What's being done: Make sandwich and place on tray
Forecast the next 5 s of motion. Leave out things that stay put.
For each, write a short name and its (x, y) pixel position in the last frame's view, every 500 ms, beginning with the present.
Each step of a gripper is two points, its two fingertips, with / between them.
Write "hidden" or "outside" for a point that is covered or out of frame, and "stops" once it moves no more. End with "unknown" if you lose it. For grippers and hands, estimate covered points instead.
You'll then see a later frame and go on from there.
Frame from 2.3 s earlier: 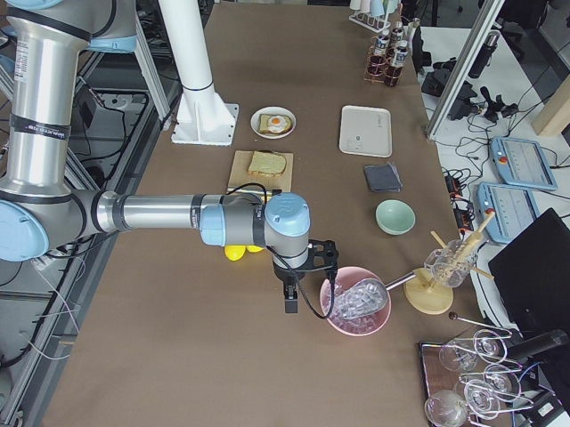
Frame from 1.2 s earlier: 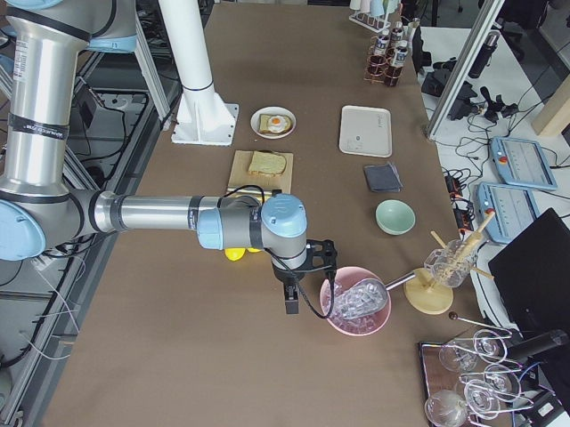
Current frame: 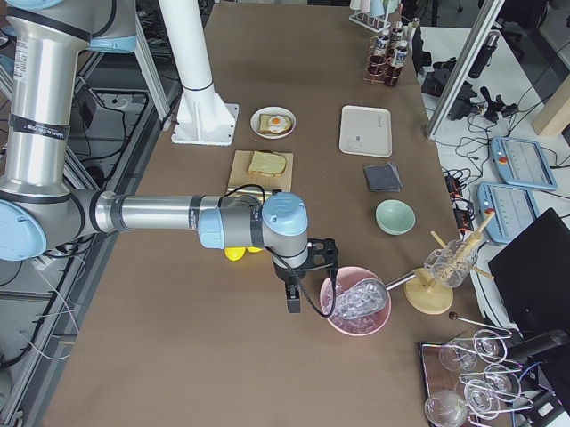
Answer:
robot's left gripper: outside outside outside outside outside outside outside outside outside (318, 7)/(316, 13) (316, 18)/(316, 24)
robot's right gripper: (294, 276)/(295, 308) (295, 274)/(297, 306) (294, 272)/(296, 303) (295, 269)/(297, 300) (295, 268)/(298, 300) (296, 268)/(299, 299) (296, 267)/(299, 298) (300, 259)/(305, 290) (304, 237)/(310, 266) (307, 210)/(310, 237) (297, 180)/(297, 205)

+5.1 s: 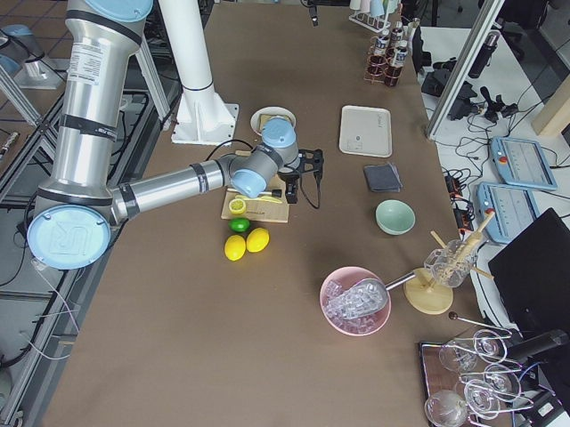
plain bread slice: hidden hidden (267, 164) (267, 164) (267, 164) (267, 164) (267, 164) (268, 161) (273, 150) (277, 138) (276, 121)
robot's left gripper: (316, 19)/(315, 25) (311, 30)/(311, 35) (310, 32)/(311, 37) stops
robot's right gripper: (296, 178)/(295, 202) (279, 165)/(277, 187) (265, 157)/(264, 177) (262, 161)/(262, 174) (263, 161)/(262, 175) (263, 162)/(263, 175) (264, 168)/(264, 173) (265, 172)/(265, 172) (268, 161)/(268, 162) (274, 137)/(274, 138) (278, 114)/(277, 115)

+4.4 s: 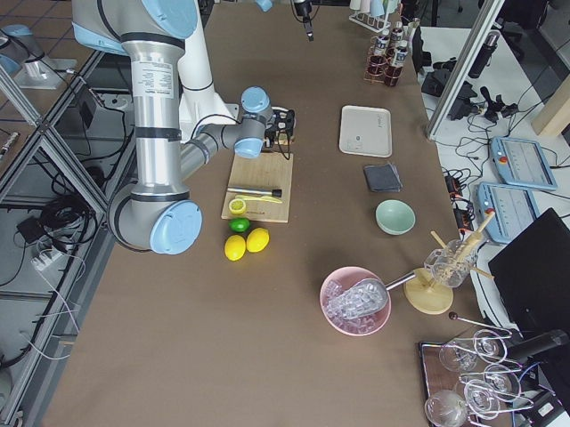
plain bread slice: (277, 140) (276, 123) stops
robot's left gripper: (311, 34)/(311, 40) (310, 34)/(311, 40) (310, 35)/(311, 41) (311, 35)/(311, 41) (311, 35)/(311, 42) (311, 36)/(312, 42) (310, 44)/(312, 49) (298, 72)/(298, 76) (284, 93)/(283, 96) (281, 103)/(280, 106) (277, 108)/(277, 111)
robot's right gripper: (274, 140)/(274, 141) (278, 116)/(278, 117) (270, 107)/(270, 108) (270, 114)/(270, 115) (270, 121)/(270, 121) (275, 113)/(274, 125) (286, 107)/(283, 128) (301, 119)/(296, 141) (306, 139)/(303, 161) (307, 145)/(304, 168) (308, 147)/(304, 169)

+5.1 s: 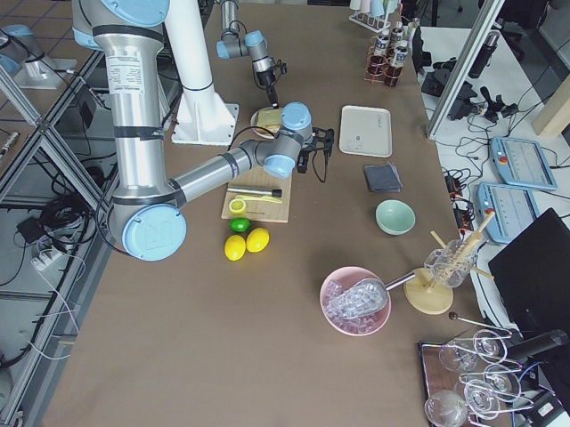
plain bread slice: (274, 119) (275, 118) (284, 112) (312, 106) (342, 107) (356, 114) (368, 121) stops
round white plate: (273, 123) (274, 122) (283, 116) (312, 111) (341, 111) (355, 118) (367, 124) stops
bread slice with fried egg: (275, 124) (276, 122) (285, 117) (314, 111) (343, 112) (357, 119) (369, 126) stops
robot's left gripper: (277, 109)/(276, 111) (277, 110)/(277, 110) (281, 105)/(281, 105) (308, 94)/(308, 94) (334, 100)/(334, 101) (351, 111)/(352, 111) (355, 111)/(355, 111) (353, 110)/(358, 112) (347, 99)/(357, 103) (332, 70)/(338, 77) (333, 40)/(335, 51)
robot's right gripper: (308, 147)/(304, 169) (308, 146)/(304, 169) (308, 146)/(304, 168) (308, 146)/(304, 168) (308, 146)/(305, 168) (309, 147)/(306, 169) (310, 147)/(306, 170) (310, 147)/(307, 170) (311, 146)/(308, 168) (321, 156)/(318, 179) (331, 189)/(333, 212)

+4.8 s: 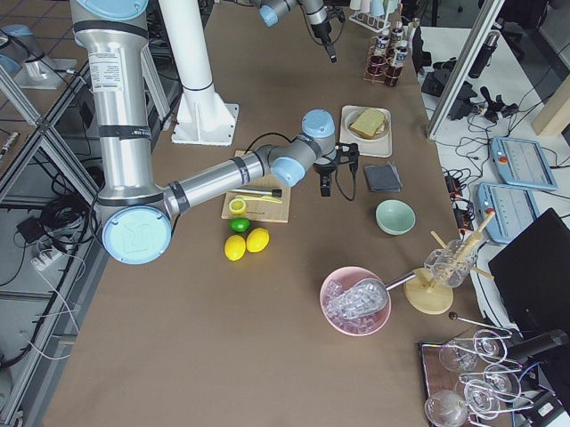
robot's left gripper: (329, 53)/(334, 63) (336, 25)/(337, 36) outside/(335, 2) outside stops
robot's right gripper: (327, 171)/(327, 194) (325, 211)/(331, 236) (307, 247)/(311, 277) (300, 269)/(304, 301) (300, 271)/(303, 303) (303, 269)/(307, 300) stops

